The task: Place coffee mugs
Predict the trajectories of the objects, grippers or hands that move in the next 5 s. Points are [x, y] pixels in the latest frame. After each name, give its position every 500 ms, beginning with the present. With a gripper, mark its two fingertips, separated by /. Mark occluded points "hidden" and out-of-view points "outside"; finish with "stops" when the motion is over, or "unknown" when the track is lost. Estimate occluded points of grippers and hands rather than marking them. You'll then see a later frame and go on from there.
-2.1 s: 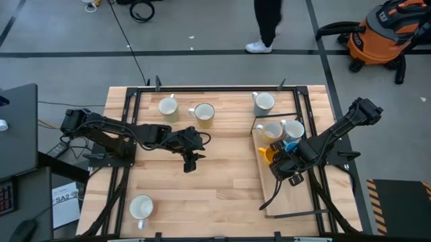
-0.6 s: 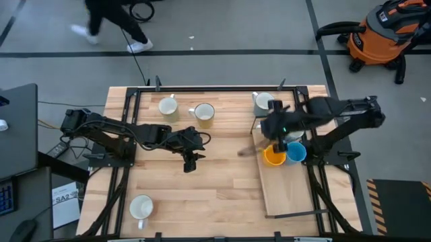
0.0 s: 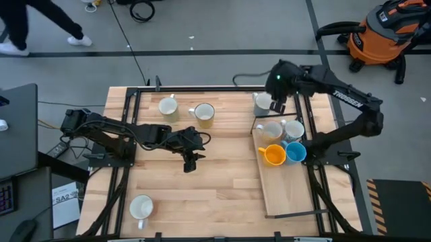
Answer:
teal mug with white handle: [263, 105] [263, 105] [263, 105] [263, 105] [263, 105] [262, 103] [262, 100] [262, 88] [267, 99] [275, 131] [286, 167]
robot's right gripper: [272, 94]/[274, 88] [276, 89]/[280, 84] [275, 96]/[279, 93] [272, 99]/[276, 97] [272, 103]/[276, 100] [273, 103]/[275, 102] [272, 99]/[273, 99] [272, 80]/[272, 80] [280, 83]/[281, 83] [285, 119]/[286, 119] [295, 159]/[296, 158]

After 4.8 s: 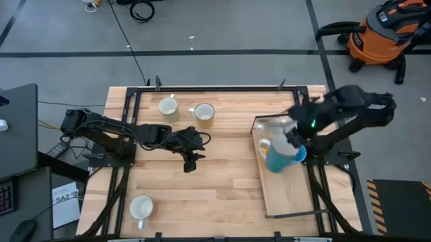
teal mug with white handle: [279, 154] [293, 181] [298, 183] [298, 179] stops
robot's right gripper: [289, 143]/[290, 143] [303, 170]/[303, 169] [310, 173]/[310, 173] [310, 170]/[311, 170] [307, 167]/[307, 166] [307, 169]/[308, 168] [307, 169]/[308, 168] [306, 169]/[308, 168] [305, 170]/[310, 167] stops

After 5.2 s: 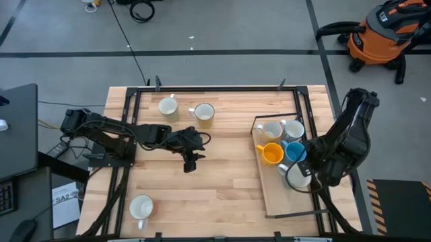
robot's left gripper: [205, 150]/[206, 157] [205, 150]/[206, 157] [205, 150]/[206, 157] [205, 150]/[206, 157] [205, 150]/[206, 157] [212, 144]/[213, 150] [208, 102]/[211, 107] [188, 95]/[193, 98] [196, 106]/[200, 110] [197, 109]/[202, 112] [199, 107]/[204, 110]
robot's right gripper: [308, 167]/[313, 165] [297, 177]/[300, 174] [296, 173]/[300, 171] [299, 166]/[304, 164] [299, 164]/[304, 162] [289, 156]/[292, 154] [280, 143]/[282, 140] [269, 140]/[271, 135] [261, 140]/[263, 135] [257, 143]/[260, 138] [257, 143]/[259, 138]

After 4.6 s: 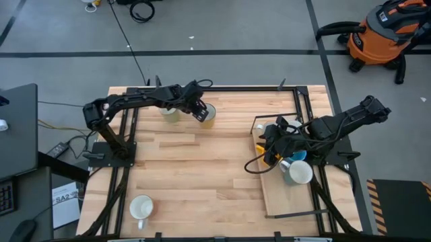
pale yellow mug with white handle: [205, 116] [206, 115] [207, 114] [214, 128] [226, 167] [226, 176] [227, 182] [230, 179] stops
robot's left gripper: [198, 108]/[202, 111] [200, 106]/[205, 109] [201, 108]/[205, 111] [210, 120]/[211, 120] [222, 155]/[223, 156] [222, 171]/[223, 172] [225, 171]/[225, 173] [226, 168]/[228, 174] [223, 161]/[225, 168] [207, 154]/[208, 161] [207, 154]/[207, 161]
robot's right gripper: [257, 143]/[259, 138] [257, 143]/[259, 138] [257, 144]/[259, 138] [258, 144]/[259, 139] [258, 144]/[259, 139] [256, 144]/[257, 139] [255, 144]/[257, 139] [255, 148]/[256, 143] [246, 158]/[246, 153] [227, 169]/[226, 163] [224, 174]/[222, 168]

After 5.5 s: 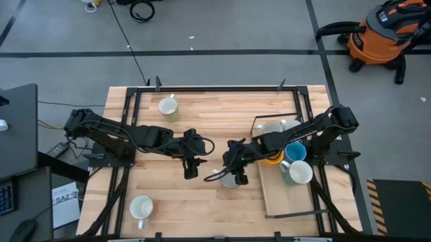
pale yellow mug with white handle: [230, 179] [233, 181] [235, 183] [244, 185] [274, 190] [291, 194] [301, 197] [303, 199] stops
robot's right gripper: [225, 172]/[224, 167] [225, 171]/[224, 166] [225, 172]/[224, 171] [240, 173]/[240, 172] [272, 179]/[272, 178] [290, 186]/[289, 185] [298, 189]/[298, 188] [301, 192]/[301, 191] stops

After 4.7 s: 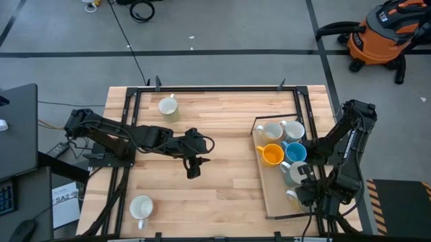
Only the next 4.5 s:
robot's left gripper: [209, 152]/[210, 160] [209, 152]/[210, 160] [209, 152]/[210, 160] [209, 152]/[210, 160] [210, 142]/[211, 149] [190, 105]/[194, 110] [170, 92]/[174, 96] [165, 97]/[169, 101] [162, 98]/[166, 102] [161, 104]/[165, 107]
robot's right gripper: [302, 193]/[301, 189] [303, 194]/[301, 189] [306, 194]/[304, 189] [310, 191]/[307, 186] [291, 169]/[289, 163] [268, 155]/[268, 149] [247, 151]/[246, 145] [236, 149]/[235, 144] stops

